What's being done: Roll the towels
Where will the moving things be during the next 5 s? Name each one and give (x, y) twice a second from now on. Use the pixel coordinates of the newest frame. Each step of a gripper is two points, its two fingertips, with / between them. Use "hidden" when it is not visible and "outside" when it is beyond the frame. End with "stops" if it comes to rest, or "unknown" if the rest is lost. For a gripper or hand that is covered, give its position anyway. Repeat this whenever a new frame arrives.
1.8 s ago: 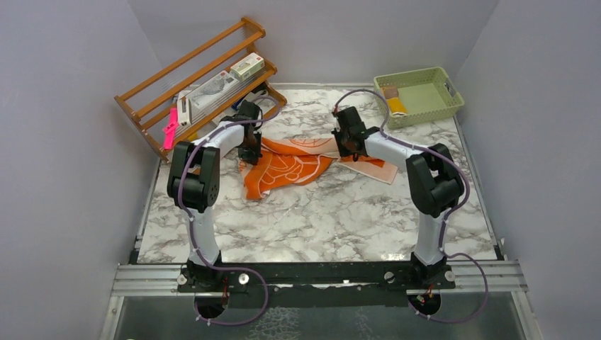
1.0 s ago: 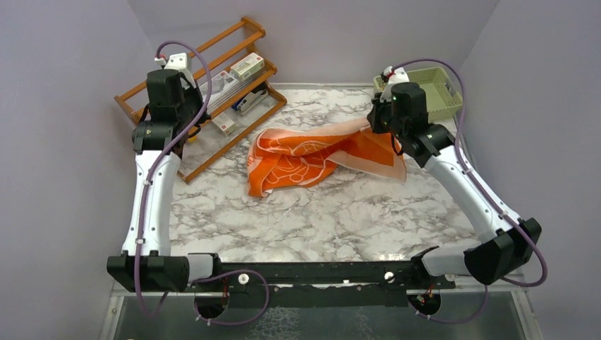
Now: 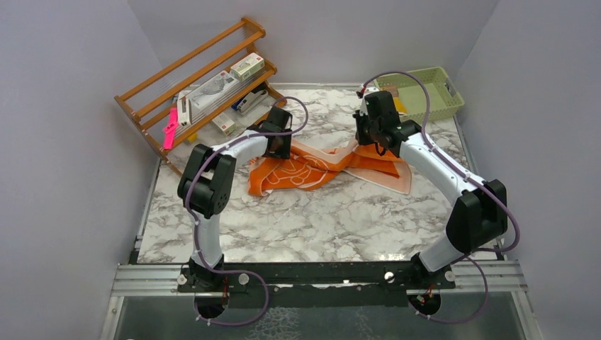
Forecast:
orange Doraemon towel: (326, 167) (322, 166) (292, 155) (280, 133) (317, 200) (323, 191) (325, 188) stops
robot's left gripper: (273, 155)/(284, 156) (275, 154)/(275, 154) (234, 135)/(234, 135) (202, 107)/(203, 107) (198, 143)/(199, 143) (224, 159)/(224, 159) (225, 139)/(236, 136) (248, 197)/(248, 196) (229, 198)/(229, 198) (219, 162)/(225, 159) (215, 144)/(228, 141)
robot's right gripper: (358, 136)/(360, 135) (357, 136)/(359, 135) (364, 130)/(365, 129) (390, 99)/(392, 99) (416, 121)/(418, 120) (382, 135)/(391, 136) (379, 124)/(404, 131) (366, 166)/(382, 176) (389, 166)/(401, 182) (391, 141)/(409, 151) (383, 134)/(404, 136)

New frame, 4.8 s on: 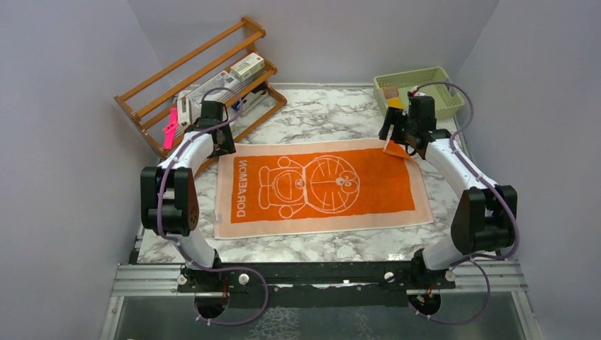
robot's left gripper: (217, 155)/(229, 152) (214, 138)/(227, 137) (221, 139)/(231, 138) (217, 155)/(230, 154) (228, 152)/(228, 152) (214, 137)/(214, 137) (219, 141)/(219, 141) (220, 143)/(220, 143) (221, 144)/(221, 144) stops
robot's right gripper: (381, 133)/(402, 137) (381, 138)/(402, 139) (376, 137)/(396, 137) (367, 138)/(386, 138) (365, 137)/(385, 137) (379, 154)/(402, 153) (380, 157)/(403, 151) (384, 150)/(406, 144) (392, 146)/(413, 143) (388, 144)/(406, 141) (388, 140)/(396, 138)

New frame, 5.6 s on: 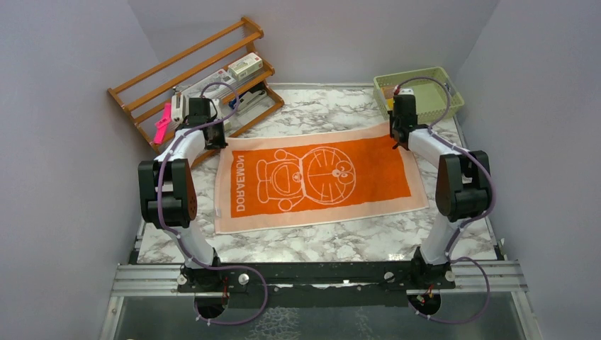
orange Doraemon towel: (317, 178) (319, 173) (322, 172) (325, 174) (325, 179) (325, 187) (324, 190) (324, 192) (321, 195) stops
robot's left gripper: (224, 145)/(224, 145) (225, 128)/(225, 128) (228, 126)/(228, 126) (227, 132)/(227, 132) (224, 142)/(224, 142) (223, 163)/(223, 163) (222, 174)/(222, 174) (219, 181)/(219, 180) (214, 190)/(214, 190) (205, 200)/(220, 184) (200, 176)/(218, 163)
robot's right gripper: (400, 130)/(401, 130) (418, 136)/(419, 137) (429, 138)/(430, 139) (436, 147)/(437, 147) (435, 153)/(436, 154) (434, 161)/(435, 162) (429, 172)/(430, 172) (429, 181)/(430, 182) (432, 188)/(433, 189) (425, 181)/(442, 206) (417, 161)/(437, 181)

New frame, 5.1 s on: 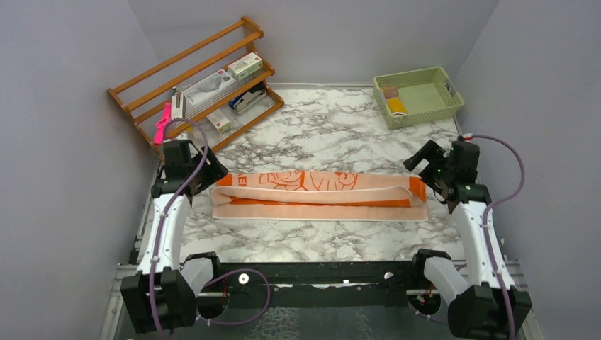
orange Doraemon towel: (319, 196) (319, 196) (319, 196) (319, 195) (319, 194) (319, 194) (319, 183) (322, 175) stops
robot's left gripper: (211, 179)/(227, 170) (225, 163)/(237, 161) (227, 177)/(236, 173) (229, 174)/(238, 169) (229, 171)/(238, 167) (229, 172)/(238, 167) (229, 170)/(237, 165) (230, 164)/(238, 159) (241, 141)/(252, 139) (249, 165)/(258, 165) (248, 182)/(257, 182)
robot's right gripper: (405, 162)/(427, 178) (374, 167)/(397, 177) (385, 164)/(405, 178) (388, 153)/(409, 167) (392, 148)/(414, 160) (379, 172)/(398, 186) (376, 151)/(394, 166) (377, 135)/(395, 148) (345, 136)/(370, 136) (344, 153)/(369, 148) (349, 167)/(374, 163)

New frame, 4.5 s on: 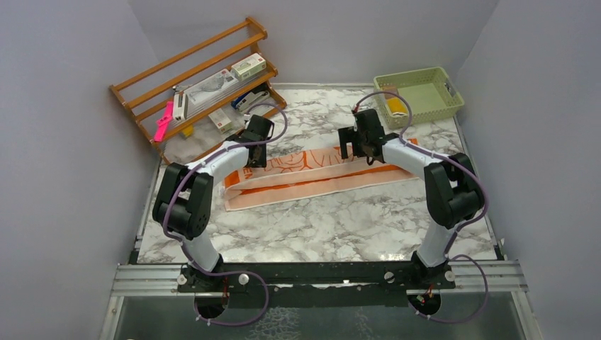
robot's left gripper: (249, 164)/(258, 164) (248, 182)/(257, 182) (245, 193)/(254, 192) (239, 188)/(249, 186) (242, 185)/(251, 183) (242, 184)/(252, 182) (242, 184)/(252, 181) (243, 184)/(252, 182) (223, 181)/(235, 177) (230, 181)/(238, 178) (235, 171)/(235, 171)
robot's right gripper: (343, 152)/(369, 148) (349, 167)/(374, 163) (354, 171)/(380, 169) (383, 148)/(407, 160) (380, 155)/(383, 180) (395, 157)/(392, 177) (409, 165)/(407, 175) (425, 174)/(425, 175) (434, 161)/(438, 185) (428, 158)/(436, 180) (427, 156)/(435, 178)

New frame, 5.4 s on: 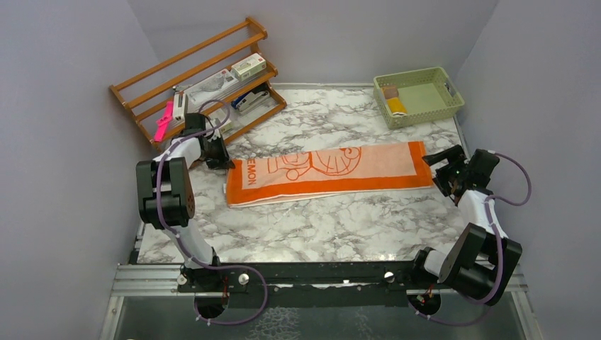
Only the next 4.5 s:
orange Doraemon towel: (328, 173) (325, 174) (326, 174) (319, 175) (287, 175) (301, 174) (314, 171) (325, 171) (333, 174) (333, 175)
robot's left gripper: (233, 166)/(234, 166) (220, 180)/(233, 174) (226, 188)/(232, 185) (229, 188)/(229, 188) (177, 183)/(178, 183) (237, 150)/(237, 150) (309, 142)/(309, 142) (352, 148)/(352, 148) (366, 156)/(366, 156) (360, 164)/(360, 164)
robot's right gripper: (425, 158)/(434, 178) (422, 158)/(432, 178) (419, 159)/(429, 178) (416, 158)/(426, 177) (396, 154)/(411, 169) (381, 149)/(400, 160) (375, 139)/(399, 145) (392, 126)/(418, 130) (391, 128)/(417, 132) (381, 137)/(408, 141)

